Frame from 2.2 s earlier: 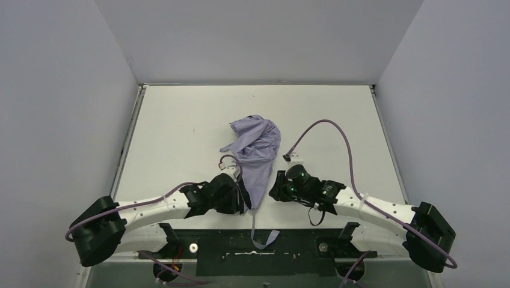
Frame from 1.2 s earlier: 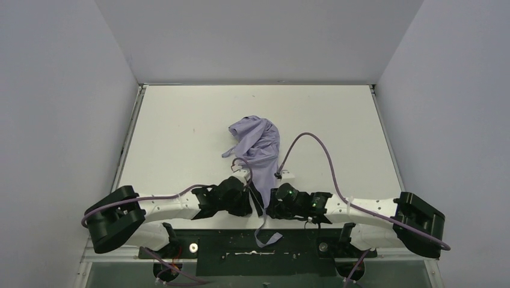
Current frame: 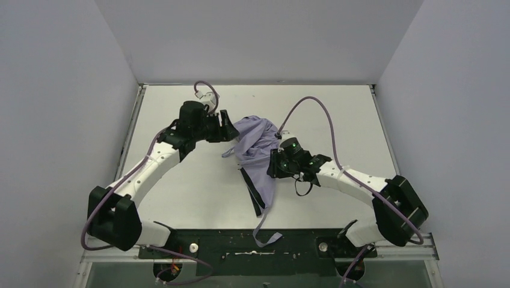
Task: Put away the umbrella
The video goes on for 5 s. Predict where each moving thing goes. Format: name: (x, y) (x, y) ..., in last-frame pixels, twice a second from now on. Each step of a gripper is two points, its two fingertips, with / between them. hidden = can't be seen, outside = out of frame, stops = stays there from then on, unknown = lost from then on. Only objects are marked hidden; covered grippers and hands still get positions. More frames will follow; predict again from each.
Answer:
robot's left gripper: (228, 134)/(239, 134) (232, 131)/(244, 129) (232, 138)/(245, 136) (236, 148)/(249, 144) (243, 144)/(251, 142) (247, 141)/(247, 141) (246, 134)/(246, 134) (251, 137)/(251, 137) (248, 154)/(248, 154) (252, 170)/(252, 170) (251, 185)/(251, 185)
robot's right gripper: (268, 172)/(271, 172) (262, 181)/(263, 181) (252, 184)/(253, 184) (252, 186)/(254, 185) (251, 186)/(253, 186) (251, 186)/(253, 186) (251, 186)/(253, 186) (250, 186)/(253, 186) (250, 181)/(256, 180) (277, 170)/(280, 170) (274, 169)/(275, 169)

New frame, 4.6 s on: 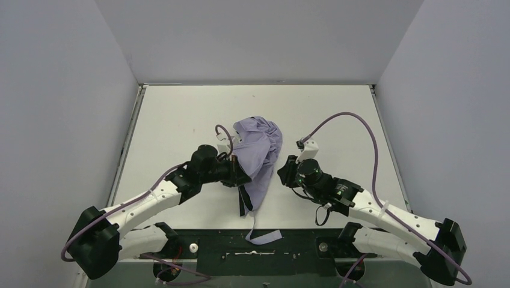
lavender folding umbrella: (256, 162) (255, 162) (255, 163) (255, 163) (256, 163) (256, 164) (255, 166) (254, 170) stops
robot's left gripper: (252, 179)/(252, 179) (250, 184)/(251, 184) (245, 166)/(255, 170) (245, 177)/(255, 183) (256, 170)/(256, 171) (259, 157)/(259, 157) (257, 181)/(257, 181) (254, 213)/(254, 213) (258, 216)/(258, 216) (256, 217)/(256, 217) (233, 181)/(245, 185)
robot's right gripper: (279, 171)/(281, 171) (269, 163)/(270, 163) (268, 162)/(269, 162) (269, 162)/(269, 162) (270, 163)/(270, 162) (271, 163)/(271, 162) (276, 161)/(276, 161) (263, 167)/(263, 167) (253, 177)/(253, 177) (253, 191)/(253, 191) (253, 190)/(253, 190)

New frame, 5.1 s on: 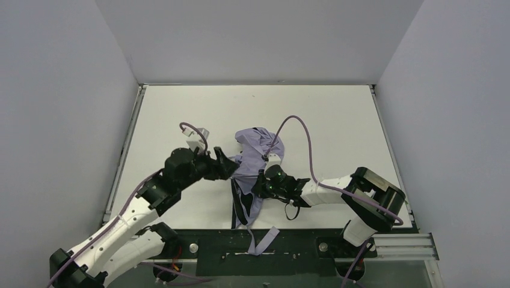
lavender folding umbrella: (253, 174) (253, 174) (254, 174) (254, 174) (254, 173) (251, 169) (248, 168) (246, 169) (244, 169) (241, 172) (239, 175)
robot's left gripper: (224, 163)/(238, 165) (234, 144)/(246, 140) (237, 138)/(248, 133) (242, 134)/(249, 130) (246, 131)/(246, 131) (245, 117)/(245, 117) (253, 131)/(253, 131) (252, 135)/(252, 135) (251, 166)/(251, 166) (244, 199)/(244, 199) (242, 202)/(242, 202)
robot's right gripper: (253, 190)/(253, 190) (255, 190)/(255, 190) (255, 189)/(255, 189) (258, 189)/(258, 189) (258, 189)/(258, 189) (257, 182)/(257, 182) (247, 177)/(248, 177) (246, 181)/(249, 181) (263, 177)/(265, 177) (258, 168)/(260, 168) (242, 176)/(243, 176)

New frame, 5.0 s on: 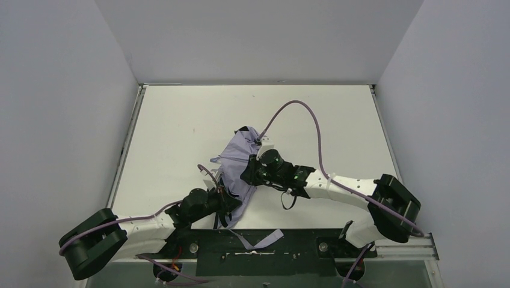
lavender folding umbrella: (239, 175) (241, 176) (242, 176) (248, 177) (253, 180) (253, 180) (253, 180) (253, 180) (253, 179) (252, 177) (251, 174)
robot's left gripper: (242, 202)/(242, 202) (242, 205)/(243, 205) (235, 202)/(240, 205) (219, 170)/(232, 170) (224, 150)/(238, 146) (233, 145)/(247, 138) (245, 137)/(256, 134) (249, 144)/(255, 144) (248, 140)/(248, 140) (250, 124)/(250, 124) (250, 143)/(250, 143)
robot's right gripper: (241, 176)/(242, 176) (236, 182)/(237, 181) (239, 190)/(239, 190) (253, 188)/(254, 187) (261, 188)/(263, 187) (261, 188)/(263, 187) (261, 188)/(263, 187) (261, 188)/(263, 187) (261, 188)/(263, 187) (259, 187)/(260, 187) (252, 186)/(257, 185)

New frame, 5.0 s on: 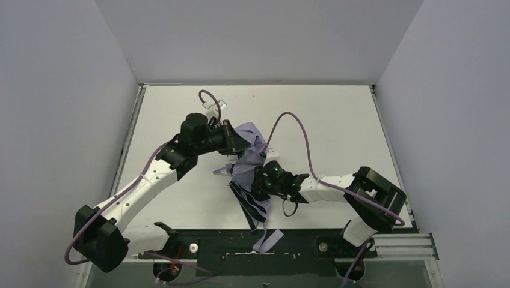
lavender folding umbrella: (251, 174) (250, 175) (252, 184) (252, 189) (252, 191) (252, 192) (254, 192) (259, 193) (259, 193) (259, 193) (257, 183)
robot's left gripper: (250, 144)/(250, 144) (253, 160)/(253, 160) (259, 196)/(259, 196) (255, 203)/(255, 203) (255, 206)/(255, 206) (247, 194)/(254, 196) (230, 133)/(244, 132) (262, 138)/(275, 140) (267, 149)/(277, 152) (274, 152)/(274, 152) (261, 129)/(261, 129)
robot's right gripper: (252, 186)/(257, 185) (263, 183)/(268, 182) (277, 179)/(278, 179) (259, 177)/(259, 177) (251, 186)/(252, 186) (253, 194)/(253, 194) (257, 197)/(258, 197) (266, 197)/(267, 197) stops

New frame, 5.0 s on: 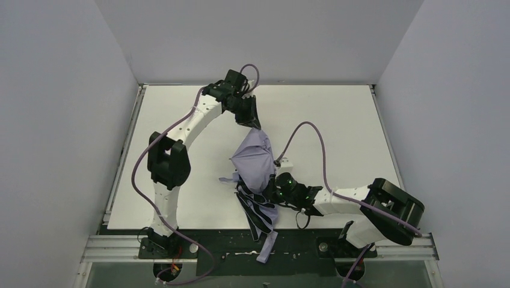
lavender folding umbrella: (257, 182) (257, 183) (257, 184) (257, 184) (257, 184) (257, 183) (257, 184) (259, 192) (260, 198) stops
robot's left gripper: (261, 127)/(261, 127) (257, 110)/(257, 110) (253, 108)/(258, 105) (254, 130)/(267, 128) (256, 132)/(265, 131) (261, 131)/(261, 131) (258, 125)/(258, 125) (262, 155)/(262, 155) (265, 186)/(265, 186) (265, 196)/(265, 196) (265, 200)/(265, 200)
robot's right gripper: (264, 194)/(264, 194) (264, 193)/(264, 193) (264, 193)/(264, 193) (264, 193)/(264, 193) (264, 193)/(264, 193) (264, 193)/(264, 193) (264, 194)/(265, 194) (265, 195)/(266, 195) (264, 195)/(264, 195) (268, 196)/(272, 196) (272, 178)/(290, 173)

